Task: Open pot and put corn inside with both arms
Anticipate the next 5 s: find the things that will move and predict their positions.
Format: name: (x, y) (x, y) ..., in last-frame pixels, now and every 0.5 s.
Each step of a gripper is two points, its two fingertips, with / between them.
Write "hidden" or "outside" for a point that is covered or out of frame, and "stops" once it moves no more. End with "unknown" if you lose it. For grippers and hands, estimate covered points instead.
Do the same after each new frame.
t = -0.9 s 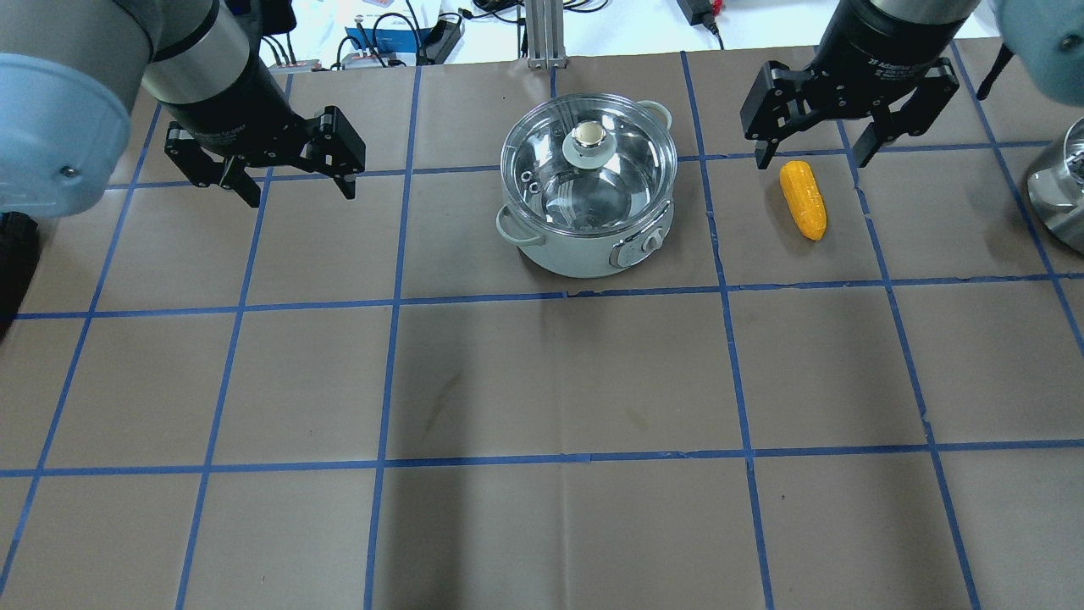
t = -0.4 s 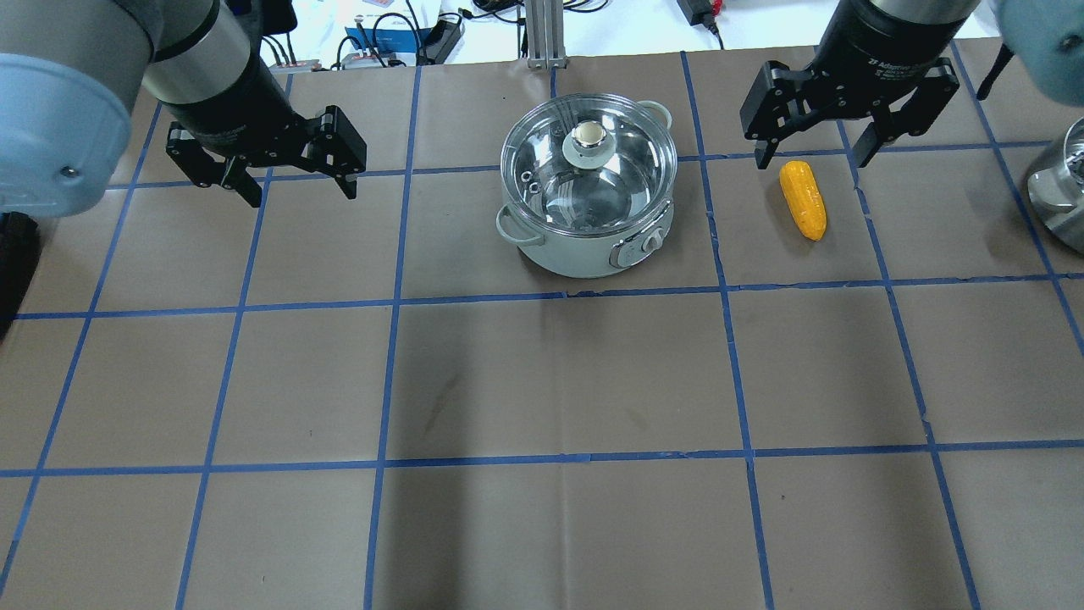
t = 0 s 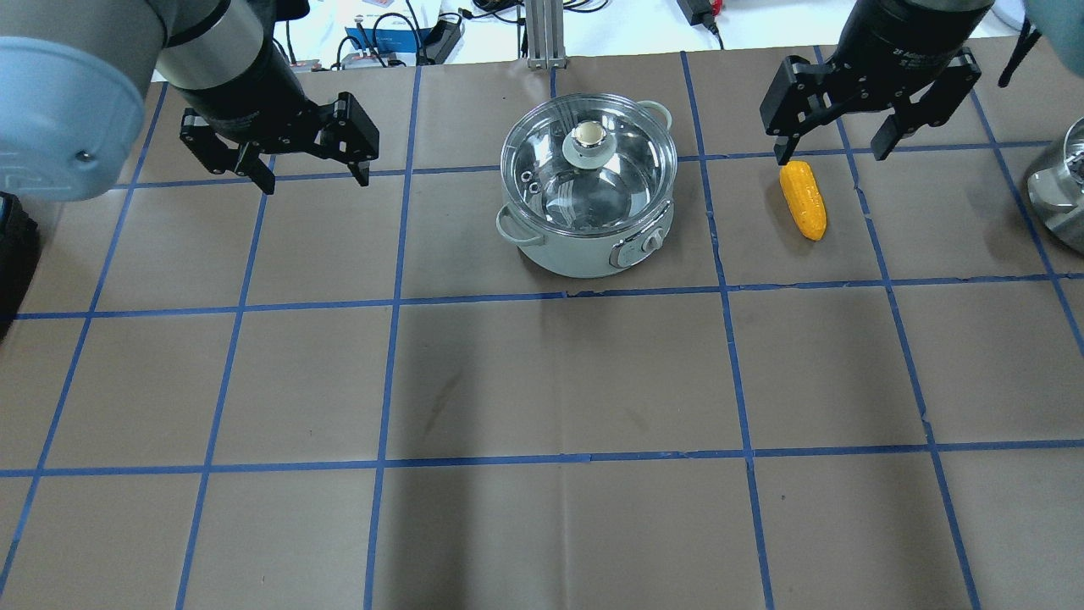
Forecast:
glass pot lid: (588, 163) (588, 163) (588, 163) (588, 163) (588, 163) (589, 159) (569, 142) (494, 104) (433, 144) (372, 185) (328, 219)
yellow corn cob: (803, 200) (803, 200) (803, 200) (805, 198) (823, 184) (849, 169) (841, 161) (748, 166) (684, 179) (620, 191) (574, 199)
robot's left gripper: (279, 187)/(365, 179) (403, 133)/(482, 130) (516, 124)/(586, 119) (541, 133)/(607, 128) (556, 145)/(621, 140) (561, 147)/(620, 144) (567, 129)/(602, 127) (437, 67)/(476, 66) (302, 95)/(338, 95) (285, 172)/(315, 171) (305, 213)/(332, 213)
robot's right gripper: (782, 157)/(872, 153) (828, 134)/(905, 125) (794, 156)/(848, 146) (780, 196)/(816, 188) (796, 184)/(819, 179) (827, 149)/(855, 144) (821, 150)/(852, 146) (697, 151)/(727, 147) (568, 163)/(594, 160) (559, 195)/(583, 192) (555, 194)/(594, 189)

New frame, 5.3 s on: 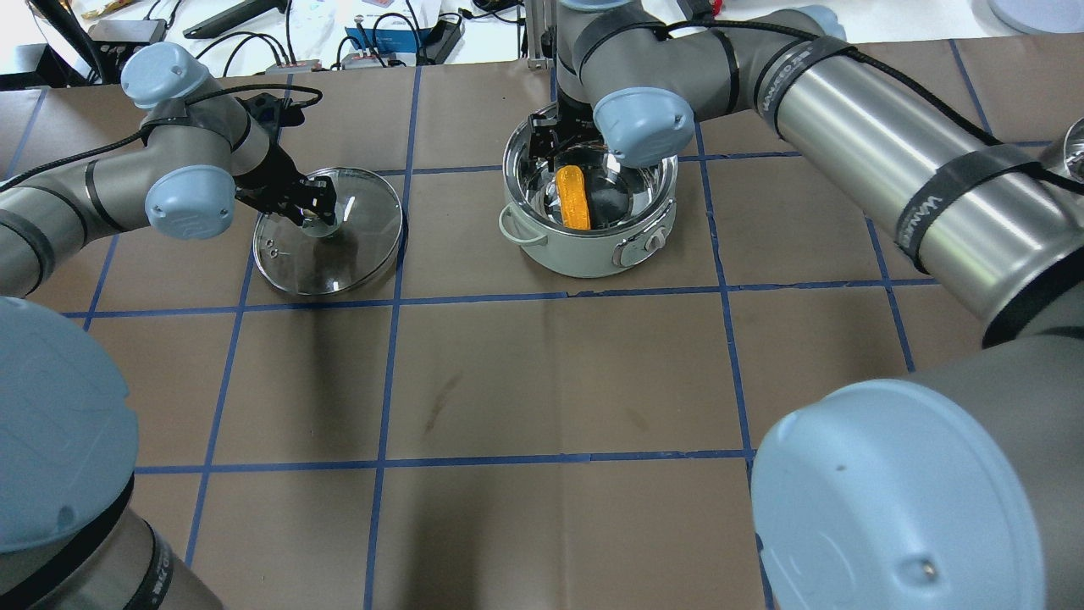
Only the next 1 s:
robot's left gripper: (304, 220)/(331, 219) (259, 196)/(317, 192) (244, 178)/(321, 170)
robot's right gripper: (554, 167)/(615, 158) (637, 131)/(713, 126) (701, 176)/(786, 171)

